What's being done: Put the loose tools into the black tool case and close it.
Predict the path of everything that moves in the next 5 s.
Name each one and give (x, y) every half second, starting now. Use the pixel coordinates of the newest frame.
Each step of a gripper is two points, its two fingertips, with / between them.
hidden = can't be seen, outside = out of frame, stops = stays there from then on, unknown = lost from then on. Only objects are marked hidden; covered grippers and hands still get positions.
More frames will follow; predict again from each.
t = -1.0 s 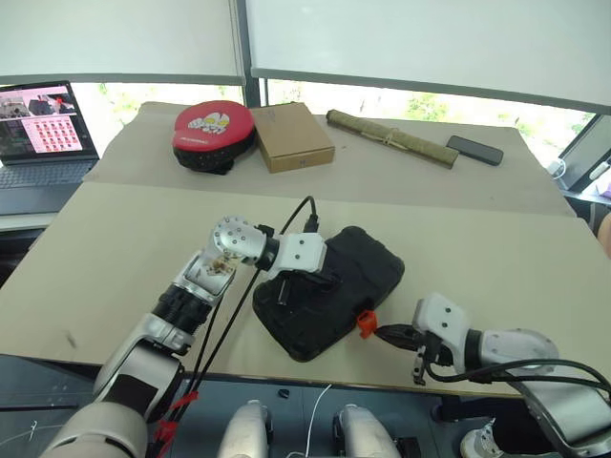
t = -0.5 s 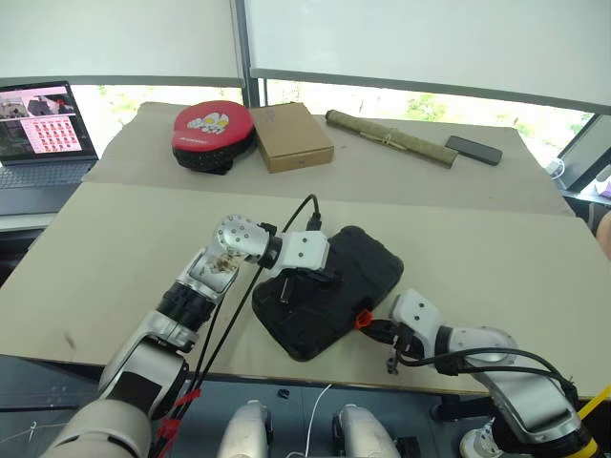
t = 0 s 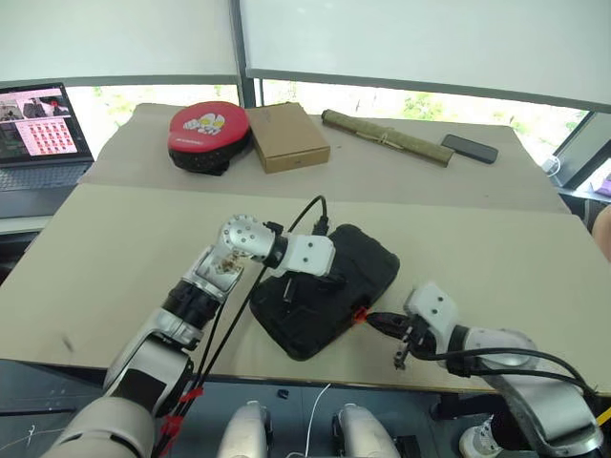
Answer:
left gripper: (347, 281)/(345, 284) (352, 282)/(350, 286) (352, 284)/(350, 288) (356, 289)/(355, 293) (358, 291)/(356, 295) (356, 291)/(355, 295) (358, 290)/(356, 294) stops
right gripper: (367, 316)/(366, 320) (373, 328)/(373, 331) (361, 324)/(360, 327) (356, 318)/(354, 324) (368, 308)/(356, 322) (367, 307)/(347, 326) (360, 314)/(347, 326) (366, 317)/(352, 327) (371, 317)/(354, 332) (379, 316)/(355, 342) (374, 327)/(362, 339)

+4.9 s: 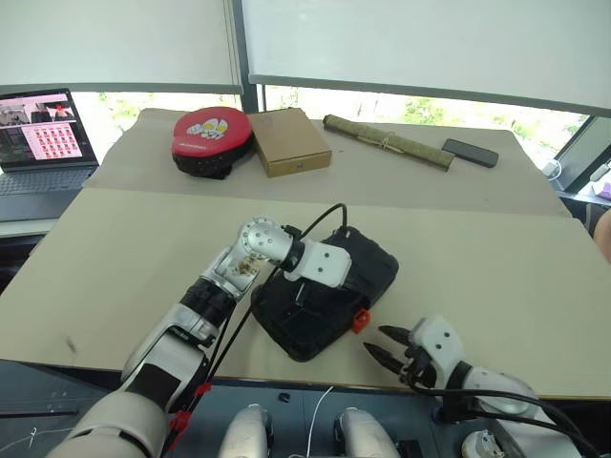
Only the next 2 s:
left gripper: (362, 292)/(360, 296) (359, 292)/(357, 296) (360, 294)/(358, 298) (359, 295)/(357, 299) (325, 275)/(320, 289)
right gripper: (378, 327)/(364, 343) (355, 323)/(353, 327) (359, 321)/(357, 325) (357, 315)/(356, 319) (392, 306)/(384, 319)

